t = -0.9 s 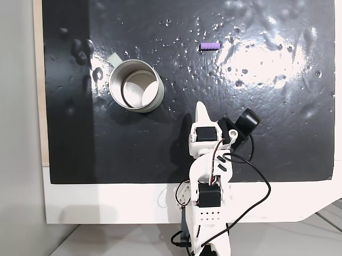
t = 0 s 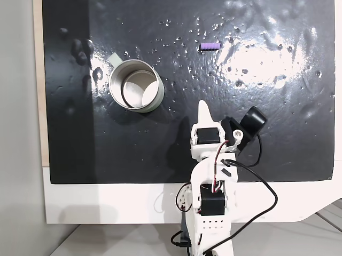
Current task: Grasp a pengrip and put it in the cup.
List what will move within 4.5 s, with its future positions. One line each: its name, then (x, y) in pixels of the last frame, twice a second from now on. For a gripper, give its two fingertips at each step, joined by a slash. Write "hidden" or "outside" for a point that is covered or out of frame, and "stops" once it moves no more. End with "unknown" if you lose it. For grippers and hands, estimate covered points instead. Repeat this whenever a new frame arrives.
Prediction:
gripper: (205, 103)/(205, 103) (215, 77)/(217, 65) (214, 58)/(217, 35) (218, 56)/(221, 35) (217, 55)/(219, 36) (209, 58)/(209, 51) (216, 54)/(216, 53) (244, 33)/(244, 31) (215, 47)/(215, 46) (165, 77)/(165, 76)

